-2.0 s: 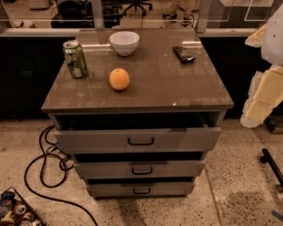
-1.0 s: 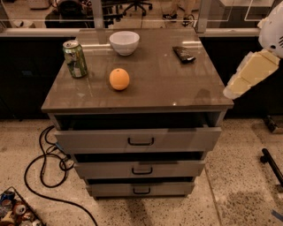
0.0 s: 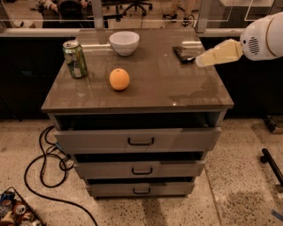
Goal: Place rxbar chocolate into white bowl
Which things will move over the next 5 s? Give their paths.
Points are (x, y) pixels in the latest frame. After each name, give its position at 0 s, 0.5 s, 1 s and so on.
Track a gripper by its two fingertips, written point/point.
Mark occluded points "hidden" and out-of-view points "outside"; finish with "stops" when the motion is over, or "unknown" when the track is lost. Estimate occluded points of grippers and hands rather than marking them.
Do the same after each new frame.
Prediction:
robot gripper: (199, 61)/(237, 39) (191, 57)/(223, 38) (182, 53)/(210, 38) (170, 50)/(193, 38) (167, 54)/(186, 41) (166, 59)/(184, 43) (166, 61)/(184, 44) (168, 60)/(184, 46) (171, 58)/(183, 47) (174, 56)/(182, 48) (177, 55)/(182, 50)

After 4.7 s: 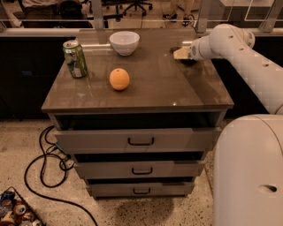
dark rxbar chocolate bar: (183, 55) (184, 55) (187, 47) (192, 36) (189, 27) (177, 22) (154, 20) (146, 20) (142, 25) (137, 31) (132, 34)
robot gripper: (175, 56)/(182, 49) (178, 55)/(182, 50) (182, 47)/(185, 43) (187, 36)/(190, 32) (183, 27)/(186, 24) (171, 22)/(174, 19) (150, 21)/(153, 18) (142, 22)/(145, 19) (138, 27)/(141, 23) (133, 33)/(136, 29) (129, 37)/(132, 33)

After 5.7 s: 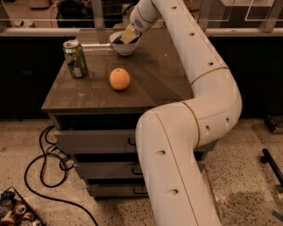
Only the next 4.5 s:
dark rxbar chocolate bar: (126, 39) (131, 34) (135, 29) (136, 25) (135, 26) (132, 30) (130, 33) (128, 36) (128, 35) (130, 43)
robot gripper: (123, 41)/(126, 38) (128, 37)/(130, 33) (132, 32)/(135, 28) (133, 29)/(136, 25) (132, 30)/(135, 26) (130, 33)/(132, 29) (127, 37)/(130, 32) (126, 39)/(128, 35) (126, 39)/(129, 34) (123, 47)/(129, 35)

